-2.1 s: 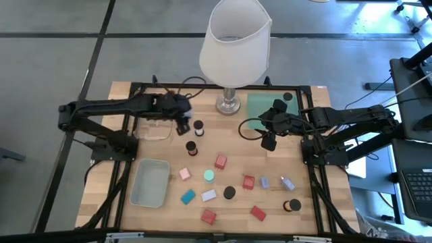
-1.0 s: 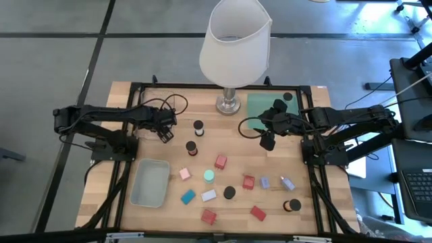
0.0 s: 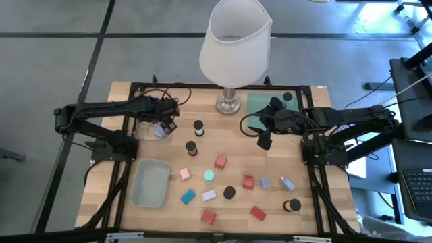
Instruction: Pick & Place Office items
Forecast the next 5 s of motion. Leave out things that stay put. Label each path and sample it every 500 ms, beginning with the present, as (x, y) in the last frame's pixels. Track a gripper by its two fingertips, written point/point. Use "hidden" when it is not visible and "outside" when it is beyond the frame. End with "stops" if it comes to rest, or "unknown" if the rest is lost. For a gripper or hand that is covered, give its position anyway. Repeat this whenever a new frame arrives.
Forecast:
white sand hourglass: (198, 128) (198, 128) (198, 128) (198, 128) (198, 128) (198, 128) (198, 128) (198, 128) (198, 126) (211, 124) (232, 123)
robot's left gripper: (161, 111)/(168, 119) (181, 116)/(186, 124) (187, 118)/(192, 129) (193, 121)/(196, 134) (196, 122)/(200, 134) (194, 120)/(199, 134) (196, 116)/(201, 130) (197, 117)/(202, 130) (198, 118)/(202, 127) (209, 116)/(211, 124) (232, 116)/(234, 124)

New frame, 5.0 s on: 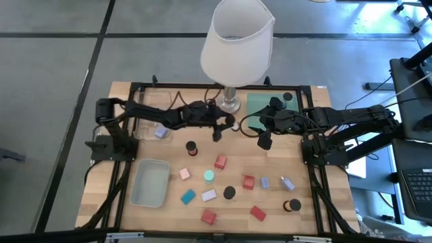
white sand hourglass: (232, 123) (230, 127) (225, 128) stops
robot's left gripper: (232, 116)/(234, 124) (230, 121)/(232, 128) (226, 122)/(228, 130) (225, 122)/(227, 131) (226, 119)/(229, 130) (214, 126)/(216, 138) (202, 133)/(206, 144) (198, 145)/(202, 159) (191, 134)/(202, 147) (187, 137)/(198, 148) (188, 141)/(198, 152)

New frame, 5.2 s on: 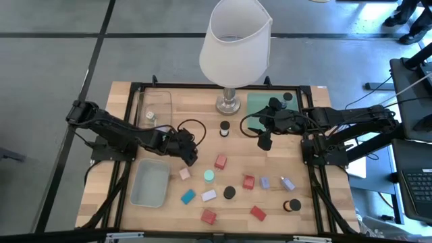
red sand hourglass: (192, 148) (199, 149) (207, 149) stops
robot's left gripper: (189, 141)/(197, 151) (190, 144)/(195, 151) (208, 135)/(211, 141) (208, 142)/(209, 144) (196, 144)/(200, 153) (195, 146)/(201, 155) (189, 143)/(195, 152) (194, 143)/(200, 153) (200, 143)/(207, 155) stops

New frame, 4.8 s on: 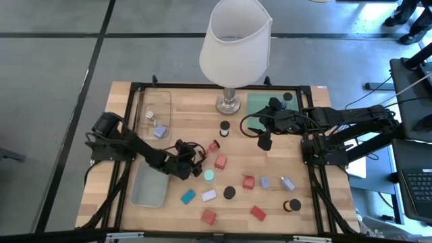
red sand hourglass: (209, 149) (209, 149) (209, 149) (209, 146) (210, 142) (211, 141) (213, 141) (214, 141) (215, 142) stops
robot's left gripper: (198, 146)/(206, 157) (198, 145)/(206, 156) (198, 145)/(206, 156) (200, 148)/(205, 154) (202, 145)/(207, 152) (201, 139)/(207, 147) (204, 139)/(209, 148) (205, 139)/(210, 147) (207, 140)/(211, 149) stops
robot's right gripper: (248, 128)/(252, 116) (248, 128)/(252, 116) (248, 128)/(252, 116) (248, 128)/(252, 116) (248, 128)/(252, 116) (248, 128)/(252, 116) (243, 125)/(248, 113) (249, 150)/(245, 136) (235, 146)/(232, 133) (233, 147)/(231, 127) (229, 150)/(226, 129)

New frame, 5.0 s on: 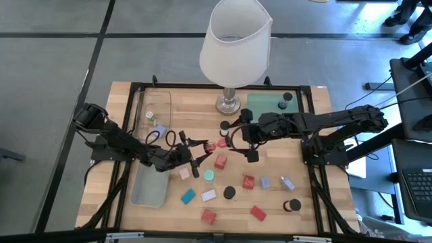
robot's left gripper: (209, 141)/(212, 151) (209, 142)/(213, 152) (209, 141)/(213, 152) (209, 141)/(213, 151) (210, 140)/(213, 151) (210, 139)/(213, 150) (210, 139)/(213, 150) (210, 139)/(213, 150) (210, 140)/(214, 153) (205, 131)/(213, 146) (192, 122)/(204, 133)
robot's right gripper: (229, 150)/(226, 129) (228, 151)/(225, 130) (227, 151)/(224, 133) (226, 149)/(224, 134) (226, 149)/(224, 133) (226, 149)/(224, 133) (226, 148)/(224, 134) (226, 147)/(224, 135) (226, 147)/(225, 135) (227, 142)/(226, 131) (248, 127)/(252, 118)

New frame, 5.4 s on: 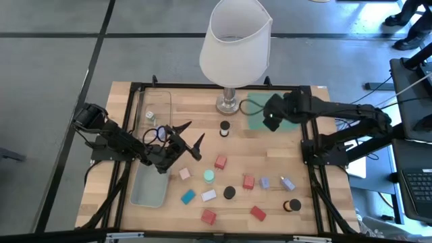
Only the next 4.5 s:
robot's right gripper: (274, 111)/(281, 104) (282, 111)/(289, 105) (283, 115)/(290, 110) (283, 114)/(293, 106) (268, 110)/(279, 101) (241, 143)/(242, 129) (228, 137)/(233, 120) (224, 133)/(230, 118) (223, 134)/(229, 120) (222, 130)/(229, 117)

